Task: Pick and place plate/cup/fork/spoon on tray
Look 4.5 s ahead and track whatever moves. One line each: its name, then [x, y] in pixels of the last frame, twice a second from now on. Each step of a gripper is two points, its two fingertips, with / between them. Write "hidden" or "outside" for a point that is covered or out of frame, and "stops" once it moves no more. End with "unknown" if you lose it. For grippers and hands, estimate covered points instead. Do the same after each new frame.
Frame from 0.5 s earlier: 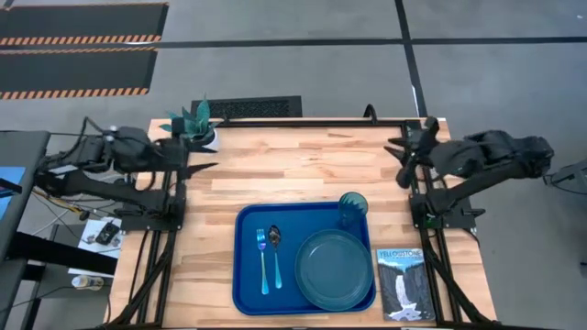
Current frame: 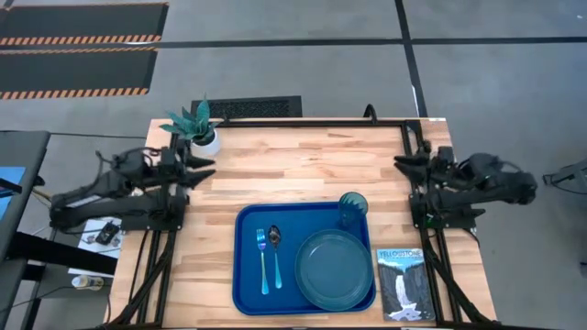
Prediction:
robot's left gripper: [215, 161]/[215, 169] [228, 172]/[228, 177] [224, 163]/[226, 168] stops
robot's right gripper: [395, 162]/[395, 155] [371, 166]/[372, 162] [374, 156]/[377, 153] stops

